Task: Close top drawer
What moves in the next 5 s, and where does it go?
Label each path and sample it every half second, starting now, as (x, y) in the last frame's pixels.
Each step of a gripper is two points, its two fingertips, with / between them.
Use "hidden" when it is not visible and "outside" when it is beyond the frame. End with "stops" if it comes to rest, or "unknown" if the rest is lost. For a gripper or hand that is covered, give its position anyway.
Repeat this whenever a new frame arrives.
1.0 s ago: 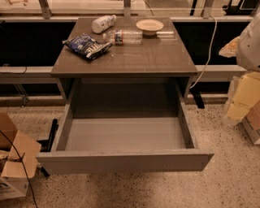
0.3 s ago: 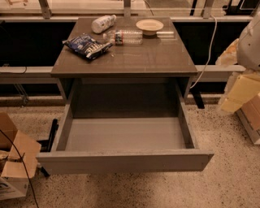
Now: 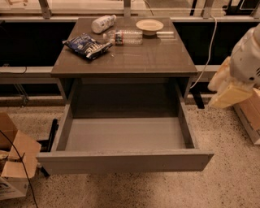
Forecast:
gray top drawer: (126, 124) (126, 124) (126, 124) (126, 124) (126, 124) (126, 123) (126, 119) (126, 115) (126, 110) (126, 108) (125, 106)
robot gripper with yellow fingers: (209, 87)/(210, 105) (202, 104)/(204, 110) (199, 110)/(201, 116) (197, 128)/(199, 134) (194, 146)/(196, 151) (191, 157)/(192, 162) (183, 156)/(185, 161) (177, 151)/(179, 156) (171, 141)/(173, 145) (168, 138)/(170, 142) (166, 135)/(168, 139)

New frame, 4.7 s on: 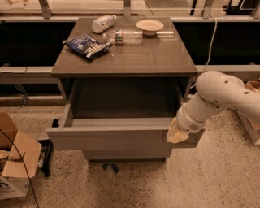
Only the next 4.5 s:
gray top drawer: (126, 108) (125, 105) (125, 103) (125, 101) (125, 97) (125, 94) (125, 91) (125, 88) (125, 86) (124, 84)
robot gripper with yellow fingers: (167, 136)/(169, 141) (166, 134)/(167, 138) (164, 131)/(166, 136) (163, 128)/(165, 132) (164, 123)/(165, 128) (164, 118)/(165, 123) (162, 113)/(163, 117) (161, 107)/(162, 112) (159, 106)/(161, 110) (158, 107)/(160, 111)

